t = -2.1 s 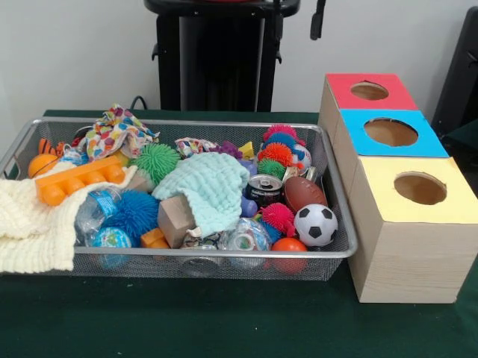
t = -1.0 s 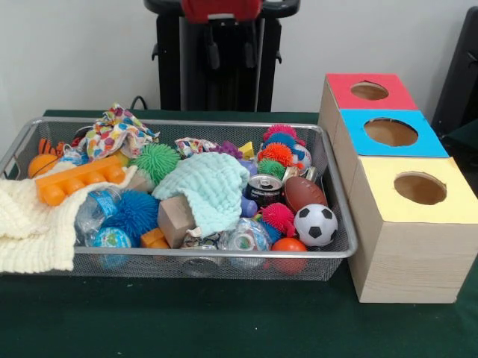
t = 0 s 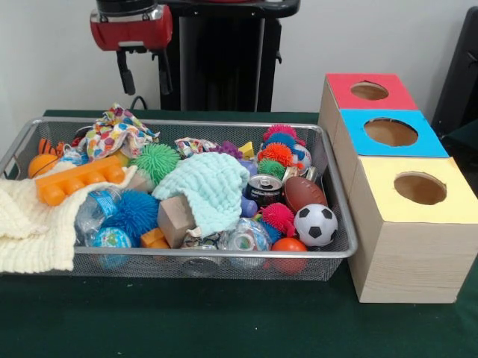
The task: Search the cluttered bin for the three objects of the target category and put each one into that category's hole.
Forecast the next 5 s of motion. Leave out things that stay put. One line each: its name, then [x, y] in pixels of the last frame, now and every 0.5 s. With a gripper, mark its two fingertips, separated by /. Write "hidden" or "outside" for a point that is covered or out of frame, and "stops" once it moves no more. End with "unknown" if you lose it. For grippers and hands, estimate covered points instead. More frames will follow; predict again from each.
gripper: [159, 92]/[131, 93] [167, 104]/[140, 106] [166, 108]/[140, 112] [118, 98]/[92, 101] [102, 93]/[75, 94] [117, 107]/[89, 109] [136, 124]/[110, 127] [145, 132]/[120, 135] [143, 133]/[118, 137] [139, 132]/[115, 136] [145, 134]/[121, 137]

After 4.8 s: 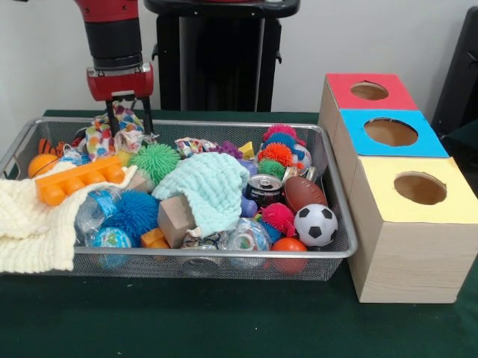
colorful polka-dot cloth: [116, 134] [125, 133] [130, 135] [129, 128] [136, 101] [181, 78] [261, 78] [308, 92] [335, 105] [346, 112] [352, 116]
gripper: [142, 134]/[118, 137] [153, 138]/[130, 142] [138, 144]/[138, 144] [133, 138]/[133, 138] [135, 104]/[135, 104] [187, 84]/[187, 84] [269, 82]/[269, 82] [323, 93]/[323, 93] [351, 113]/[351, 113] [358, 118]/[358, 118] [365, 124]/[365, 124]

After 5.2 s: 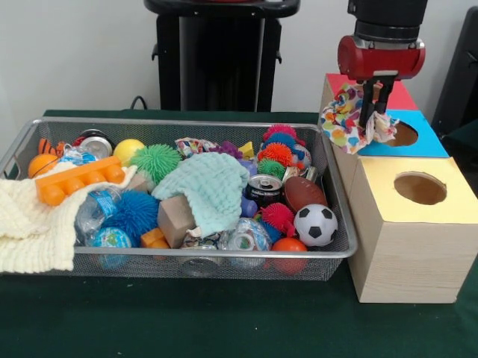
colorful polka-dot cloth: [356, 119] [362, 124] [373, 122] [399, 118] [429, 128] [439, 149] [428, 163] [413, 169] [410, 170] [411, 175] [411, 177]
gripper: [367, 126]/[367, 126] [373, 132]/[373, 132] [380, 132]/[380, 132] [411, 121]/[411, 121] [454, 135]/[454, 135] [459, 158]/[459, 158] [440, 172]/[440, 172] [426, 178]/[426, 178] [423, 179]/[423, 179] [423, 185]/[423, 185] [419, 197]/[419, 197]

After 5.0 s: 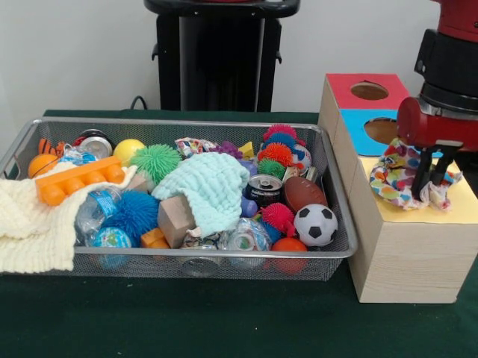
colorful polka-dot cloth: [411, 176] [415, 181] [416, 182] [417, 183] [417, 184] [418, 186] [419, 187] hidden hidden hidden hidden
gripper: [419, 196]/[419, 196] [419, 208]/[419, 208] [419, 209]/[419, 209] [419, 212]/[419, 212] [418, 213]/[418, 213] [417, 215]/[417, 215] [417, 218]/[417, 218] [410, 235]/[410, 235] [407, 240]/[407, 240] [407, 240]/[407, 240] [407, 243]/[402, 243]

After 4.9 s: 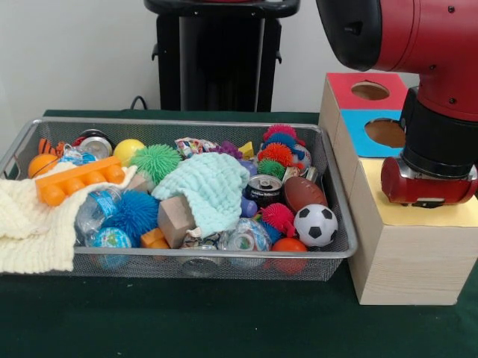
gripper: [407, 243]/[402, 243] [407, 242]/[402, 242] [407, 242]/[402, 242] [406, 241]/[401, 241] [407, 241]/[401, 241] [407, 241]/[401, 241] [407, 241]/[401, 241] [403, 242]/[403, 242] [402, 243]/[402, 243] [403, 239]/[403, 239] [403, 226]/[403, 226]

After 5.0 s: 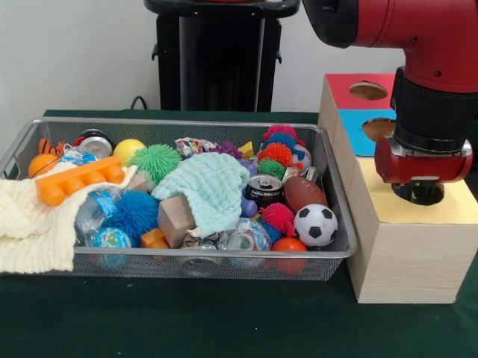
colorful polka-dot cloth: [417, 202] [417, 200] [418, 197] [418, 193] [419, 190] [419, 190] hidden hidden hidden hidden hidden
gripper: [403, 226]/[403, 226] [405, 222]/[405, 222] [408, 219]/[408, 219] [410, 210]/[410, 210] [410, 201]/[410, 201] [420, 198]/[408, 198] [430, 191]/[400, 192] [429, 186]/[399, 186] [423, 158]/[389, 158] [346, 118]/[307, 116] [297, 95]/[259, 92]

